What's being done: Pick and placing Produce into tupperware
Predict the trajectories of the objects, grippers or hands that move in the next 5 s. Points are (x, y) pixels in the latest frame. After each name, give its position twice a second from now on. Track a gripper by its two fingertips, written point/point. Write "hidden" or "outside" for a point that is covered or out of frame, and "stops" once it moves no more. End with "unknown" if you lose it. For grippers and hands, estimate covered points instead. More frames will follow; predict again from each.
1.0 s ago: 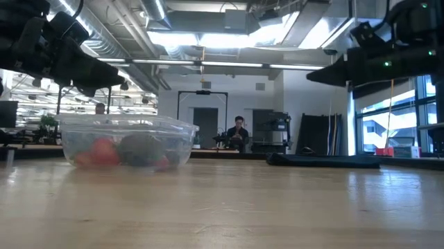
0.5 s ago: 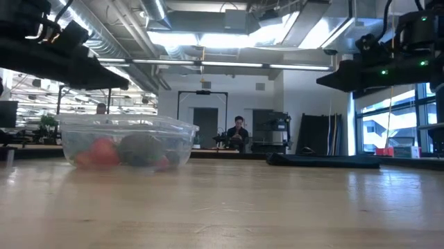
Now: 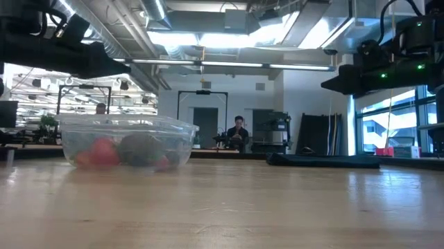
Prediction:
robot's left gripper: (124, 71)/(130, 70) (126, 68)/(131, 67) (126, 66)/(130, 64) (119, 58)/(123, 55) (122, 57)/(124, 52) (122, 62)/(124, 58) stops
robot's right gripper: (323, 80)/(333, 80) (332, 76)/(342, 76) (343, 70)/(353, 72) (344, 74)/(354, 77) (344, 75)/(354, 77) (344, 82)/(354, 84) stops

